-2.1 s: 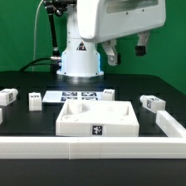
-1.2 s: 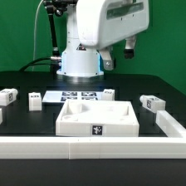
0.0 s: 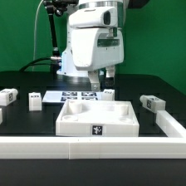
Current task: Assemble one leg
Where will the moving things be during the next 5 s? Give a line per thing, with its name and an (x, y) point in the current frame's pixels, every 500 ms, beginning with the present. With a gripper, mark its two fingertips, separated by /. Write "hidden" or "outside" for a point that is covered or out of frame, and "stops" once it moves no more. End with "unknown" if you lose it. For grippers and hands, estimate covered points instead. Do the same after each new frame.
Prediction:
white square tabletop: (98, 118) (98, 118) (98, 118) (98, 118) (97, 118) (97, 118) (104, 120) (119, 124) (130, 126) stops
gripper: (98, 91)/(108, 86) (109, 98)/(108, 91) (108, 100)/(108, 93) (107, 112)/(107, 105) (107, 110)/(107, 108) (107, 110)/(107, 109) (110, 111)/(110, 110) (123, 116)/(123, 115) (130, 117)/(130, 116) (132, 120)/(127, 112) (133, 118)/(128, 109)

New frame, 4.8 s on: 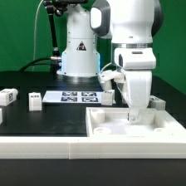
gripper: (132, 121)/(127, 112) (138, 96)/(135, 90) (139, 90)/(141, 86) (141, 93)/(158, 89) (148, 96)/(170, 92) (149, 96)/(170, 92) (149, 96)/(170, 93) (147, 100)/(168, 97) (145, 107)/(165, 104) (146, 106)/(163, 104) (150, 106)/(159, 105)

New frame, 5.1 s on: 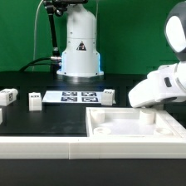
white table leg with tags: (152, 103) (151, 74) (152, 72) (154, 70) (152, 73) (150, 77) (150, 85) (162, 98) (168, 110) (166, 115) (165, 115)
gripper: (150, 106)/(159, 104) (149, 73)/(159, 72) (150, 76)/(160, 75) (149, 66)/(160, 65) (148, 67)/(160, 66) (145, 66)/(159, 65) (142, 75)/(156, 75) (159, 92)/(173, 91) (160, 102)/(174, 100) (160, 107)/(174, 105) (153, 107)/(180, 105)

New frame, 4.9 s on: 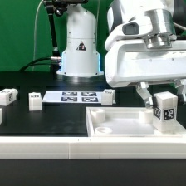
gripper: (156, 107)/(177, 105) (151, 107)/(182, 104) (153, 95)/(184, 92) (149, 102)/(180, 97) (154, 101)/(181, 95) (160, 100)/(174, 97) (160, 99)/(176, 98) (161, 100)/(177, 100) (155, 99)/(184, 100) (155, 100)/outside (156, 102)/(184, 97)

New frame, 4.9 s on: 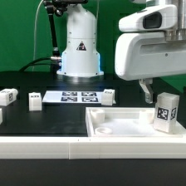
gripper: (155, 102)/(184, 97) (154, 104)/(178, 98) (161, 102)/(172, 99) (158, 101)/(173, 100) (159, 101)/(175, 102) (155, 100)/(181, 102) (150, 100)/outside (150, 100)/outside (153, 105)/(183, 101) (152, 110)/(178, 104) (160, 108)/(171, 106)

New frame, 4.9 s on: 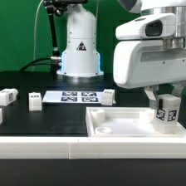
white table leg with tags: (166, 117) (165, 117) (163, 117) (163, 117) (163, 117) (163, 118) (162, 118) (161, 118) (162, 118) (165, 118) (166, 118)
gripper: (160, 108)/(171, 106) (154, 109)/(169, 106) (155, 108)/(172, 108) (154, 107)/(176, 108) (146, 107)/(183, 107) (149, 109)/(182, 105) (152, 111)/(178, 106) (160, 109)/(171, 107) (159, 109)/(175, 108) (156, 108)/(173, 110) (155, 107)/(173, 110)

